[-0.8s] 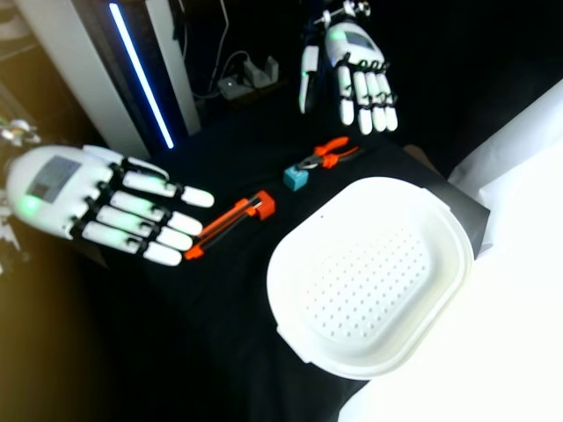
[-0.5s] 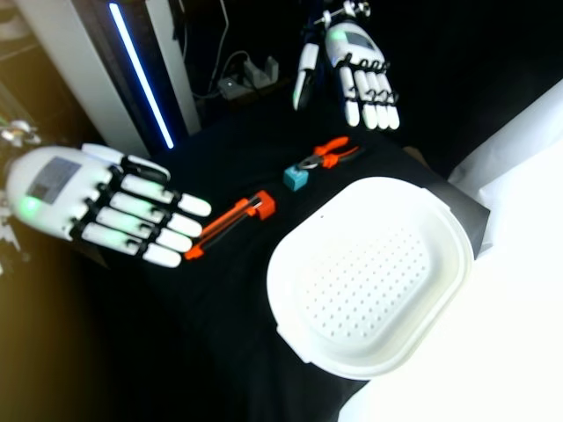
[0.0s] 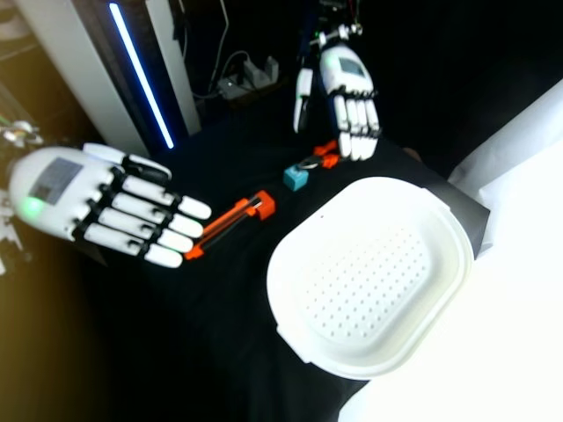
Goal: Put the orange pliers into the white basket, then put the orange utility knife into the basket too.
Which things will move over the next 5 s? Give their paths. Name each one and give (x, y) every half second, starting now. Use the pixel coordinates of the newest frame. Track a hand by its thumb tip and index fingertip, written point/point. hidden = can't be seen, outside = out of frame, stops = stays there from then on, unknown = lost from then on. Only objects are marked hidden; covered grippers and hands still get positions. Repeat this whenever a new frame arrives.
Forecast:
orange pliers: (329, 156) (330, 156) (330, 126) (358, 149) (369, 177) (368, 208) (367, 239) (367, 245) (363, 245) (358, 242) (356, 241)
orange and black utility knife: (223, 229) (223, 229) (223, 229) (223, 229) (223, 229) (223, 229) (223, 229) (223, 229) (214, 221) (180, 197) (229, 195)
white basket: (369, 278) (369, 278) (369, 275) (369, 275) (369, 275) (369, 275) (369, 275) (369, 275) (364, 274) (358, 270) (356, 269)
left robot hand: (169, 176)/(208, 213) (171, 176)/(211, 209) (172, 177)/(210, 213) (174, 174)/(215, 205) (181, 176)/(224, 204) (190, 180)/(235, 207) (199, 185)/(247, 211) (216, 198)/(263, 224) (247, 186)/(257, 223) (225, 153)/(227, 199) (281, 139)/(293, 191)
right robot hand: (297, 130)/(346, 156) (309, 152)/(334, 179) (302, 143)/(334, 150) (327, 168)/(367, 180) (340, 170)/(386, 187) (344, 157)/(395, 177) (348, 145)/(405, 167) (335, 117)/(381, 142) (340, 107)/(379, 132) (341, 108)/(370, 130) (336, 106)/(381, 129)

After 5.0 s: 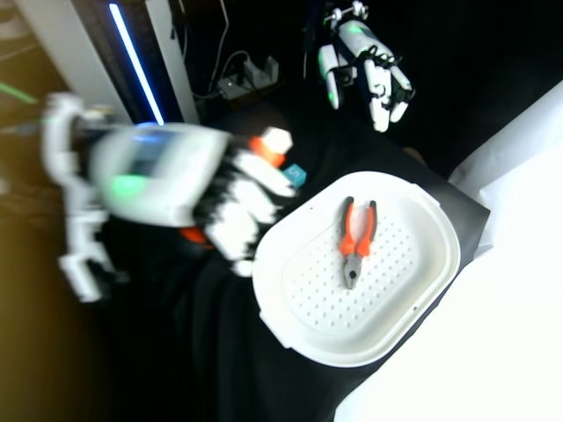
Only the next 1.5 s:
orange and black utility knife: (229, 195) (283, 230) (313, 262) (319, 274)
left robot hand: (281, 139)/(293, 191) (314, 170)/(338, 218) (335, 183)/(367, 223) (275, 151)/(315, 177)
right robot hand: (336, 106)/(381, 129) (337, 107)/(379, 127) (337, 105)/(383, 125) (330, 93)/(389, 101)

